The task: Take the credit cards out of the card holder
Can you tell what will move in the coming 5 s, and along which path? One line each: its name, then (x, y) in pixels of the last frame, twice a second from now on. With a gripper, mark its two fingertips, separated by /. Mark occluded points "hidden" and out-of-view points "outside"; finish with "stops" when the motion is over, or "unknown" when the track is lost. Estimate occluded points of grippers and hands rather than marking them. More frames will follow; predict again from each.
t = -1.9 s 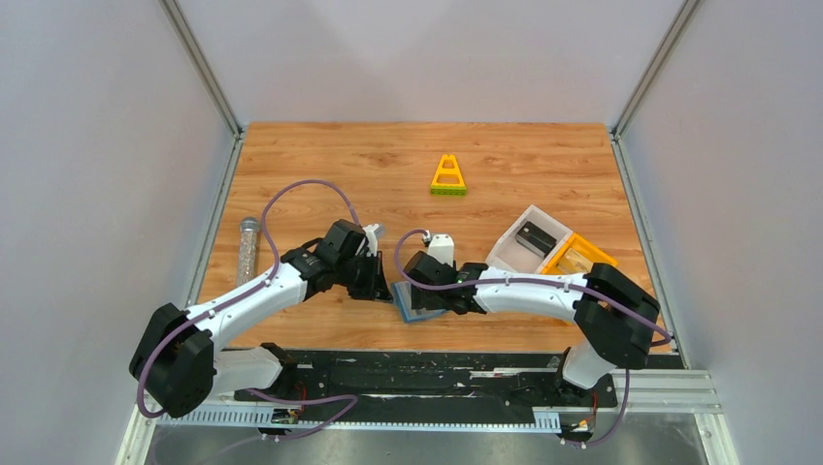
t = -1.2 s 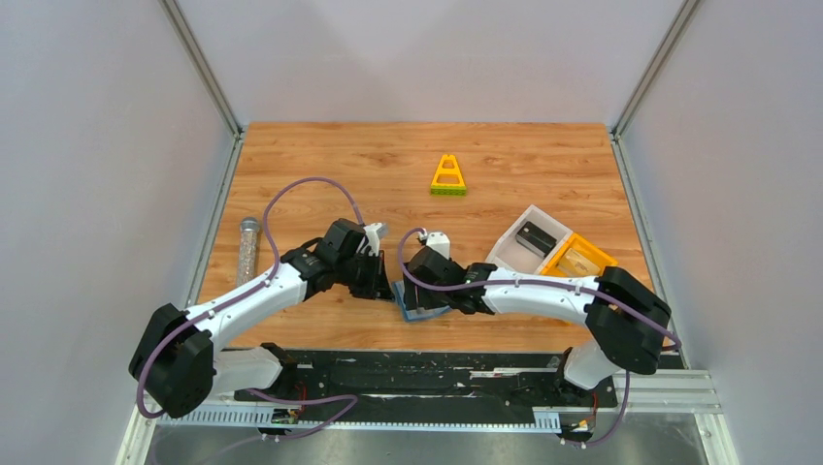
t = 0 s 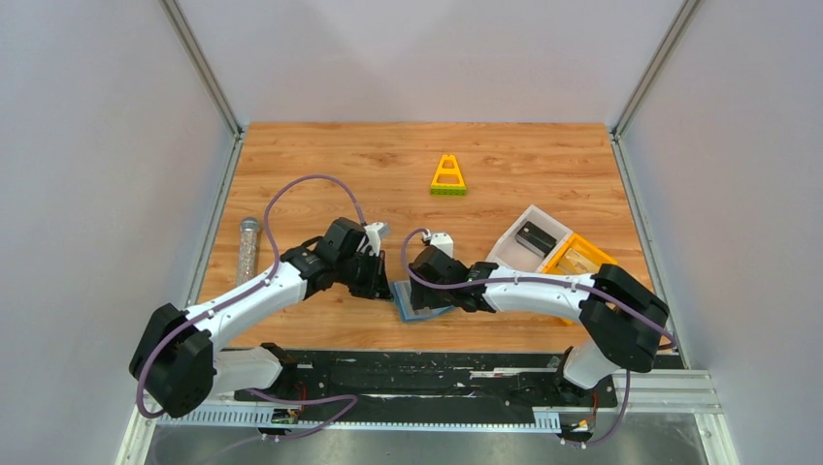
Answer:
robot's left gripper: (392, 298)/(392, 298) (392, 296)/(392, 296) (389, 297)/(389, 297) (389, 295)/(389, 295) (380, 294)/(387, 295) (387, 281)/(397, 281) (418, 278)/(425, 277) (415, 293)/(421, 292) (403, 299)/(409, 299) (400, 300)/(406, 300) (397, 300)/(402, 300)
robot's right gripper: (413, 300)/(432, 297) (402, 294)/(425, 292) (405, 297)/(425, 295) (410, 295)/(432, 294) (412, 296)/(437, 294) (413, 298)/(439, 296) (415, 298)/(444, 295) (429, 294)/(454, 293) (426, 291)/(442, 290) (424, 299)/(432, 299) (425, 300)/(425, 300)

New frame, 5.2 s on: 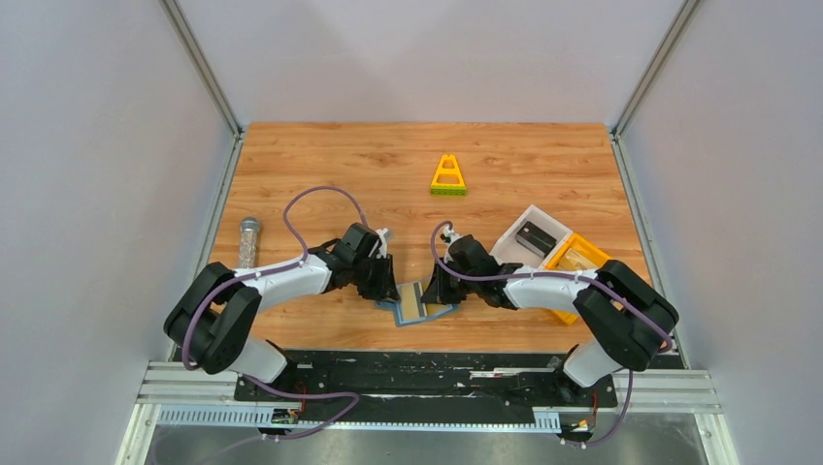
gold card with black stripe: (413, 302) (414, 302) (421, 302) (432, 301) (441, 300) (442, 298) (442, 297) (441, 294) (446, 267) (443, 255) (447, 257)
robot's left gripper: (394, 300)/(400, 300) (401, 294)/(407, 294) (402, 298)/(407, 298) (400, 297)/(405, 297) (397, 292)/(405, 292) (402, 293)/(409, 292) (411, 290)/(422, 290) (414, 287)/(426, 287) (418, 274)/(429, 284) (418, 259)/(431, 279) (428, 260)/(440, 282)
robot's right gripper: (422, 300)/(422, 300) (423, 300)/(423, 300) (429, 301)/(429, 301) (439, 300)/(439, 300) (450, 300)/(450, 300) (452, 295)/(452, 295) (451, 294)/(451, 294) (449, 291)/(449, 291) (455, 267)/(455, 267) (452, 257)/(452, 257) (453, 257)/(453, 257)

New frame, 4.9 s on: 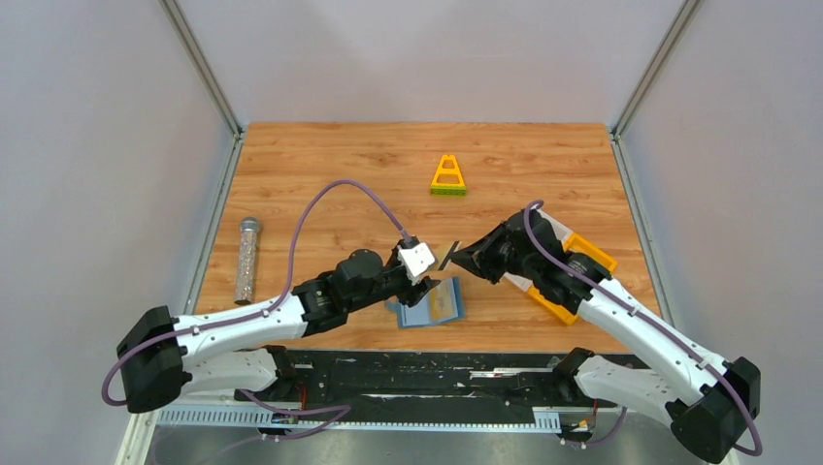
gold card with black stripe: (446, 256) (449, 265) (451, 274) (453, 271) (452, 263) (462, 254) (478, 238) (533, 223) (579, 246) (582, 258) (578, 262)
robot's left gripper: (427, 259)/(440, 282) (439, 272)/(440, 272) (434, 279)/(434, 279) (440, 276)/(440, 276) (443, 272)/(443, 272) (446, 268)/(446, 268) (427, 270)/(446, 275) (398, 262)/(427, 276) (364, 251)/(398, 268) (361, 252)/(393, 273) (362, 254)/(393, 275)
robot's right gripper: (453, 257)/(453, 257) (454, 260)/(454, 260) (469, 252)/(481, 260) (476, 260)/(491, 259) (473, 268)/(480, 266) (470, 266)/(471, 266) (480, 260)/(480, 260) (548, 225)/(548, 225) (585, 249)/(585, 249) (587, 259)/(587, 259) (582, 257)/(582, 257)

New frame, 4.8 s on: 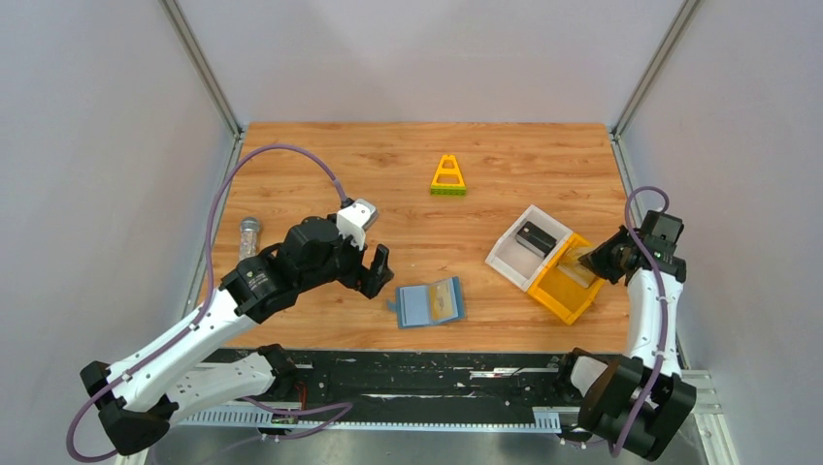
robot's left gripper: (361, 253)/(393, 274) (364, 256)/(395, 277) (365, 258)/(397, 279) (367, 265)/(399, 283) (378, 276)/(407, 291) (398, 289)/(423, 296) (404, 295)/(427, 299) (407, 297)/(427, 299) (414, 297)/(431, 299) (424, 295)/(439, 296) (428, 299)/(433, 299)
robot's right gripper: (582, 258)/(582, 258) (581, 257)/(583, 259) (590, 258)/(594, 263) (604, 246)/(610, 255) (551, 233)/(560, 240) (469, 284)/(477, 286) (448, 292)/(455, 293) (445, 295)/(450, 296) stops

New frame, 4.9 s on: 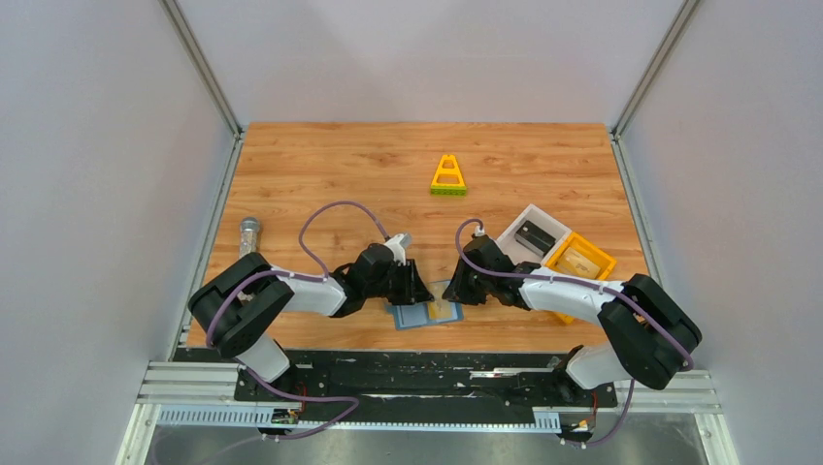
gold card: (438, 302) (431, 300) (423, 296) (413, 287) (419, 279) (420, 275) (432, 269) (441, 275) (441, 280) (441, 282) (442, 274)
robot's left gripper: (428, 298)/(434, 298) (430, 296)/(430, 296) (417, 292)/(417, 292) (405, 286)/(405, 286) (409, 279)/(409, 279) (412, 274)/(412, 274) (411, 274)/(412, 273) (407, 272)/(417, 271) (425, 282)/(429, 284) (429, 278)/(429, 278) (428, 263)/(428, 263)
robot's right gripper: (444, 297)/(448, 298) (444, 297)/(448, 298) (445, 296)/(449, 297) (447, 296)/(454, 297) (433, 286)/(445, 287) (433, 288)/(439, 290) (436, 283)/(436, 283) (459, 283)/(459, 283) (457, 301)/(457, 301) (459, 285)/(462, 283) (458, 278)/(463, 279)

